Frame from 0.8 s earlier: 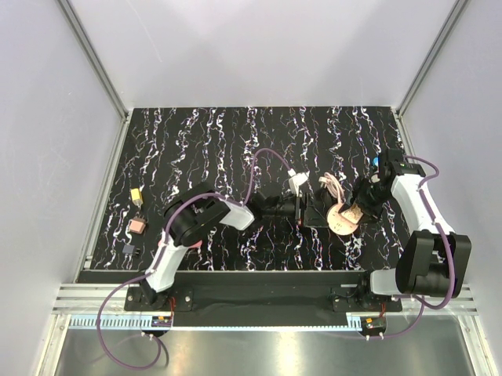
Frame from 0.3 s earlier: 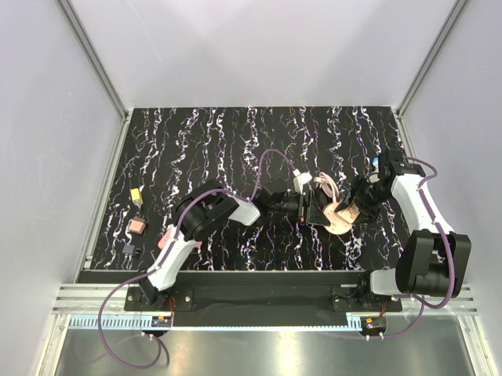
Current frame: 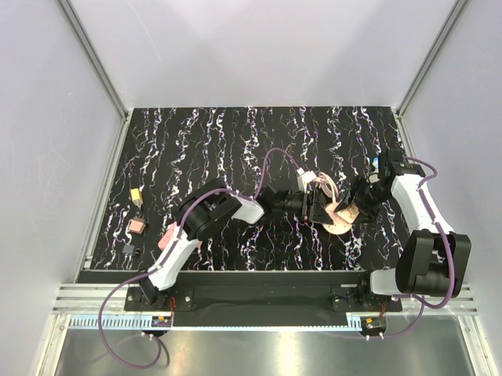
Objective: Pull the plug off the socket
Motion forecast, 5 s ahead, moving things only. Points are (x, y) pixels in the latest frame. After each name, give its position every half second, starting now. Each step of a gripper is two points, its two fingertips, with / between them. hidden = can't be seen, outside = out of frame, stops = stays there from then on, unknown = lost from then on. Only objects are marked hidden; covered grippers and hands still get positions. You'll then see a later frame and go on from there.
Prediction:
beige cube plug: (349, 213) (350, 213) (352, 212) (354, 211) (356, 211) (359, 212) (363, 212) (378, 200) (386, 185) stops
round pink socket: (337, 219) (339, 220) (340, 219) (342, 219) (345, 218) (349, 218) (346, 215) (349, 215) (348, 219) stops
robot's left gripper: (326, 221)/(333, 221) (329, 222)/(332, 222) (331, 222)/(335, 222) (333, 222)/(336, 222) (334, 221)/(338, 220) (338, 220)/(343, 219) (336, 217)/(341, 216) (339, 218)/(344, 217) (335, 220)/(343, 219) (331, 220)/(343, 219) (313, 222)/(330, 222)
robot's right gripper: (336, 212)/(350, 222) (338, 212)/(352, 223) (340, 211)/(354, 221) (340, 210)/(357, 221) (343, 210)/(358, 220) (347, 209)/(363, 219) (349, 210)/(364, 221) (370, 196)/(385, 208) (382, 180)/(394, 192) (382, 185)/(394, 197) (378, 181)/(393, 194)

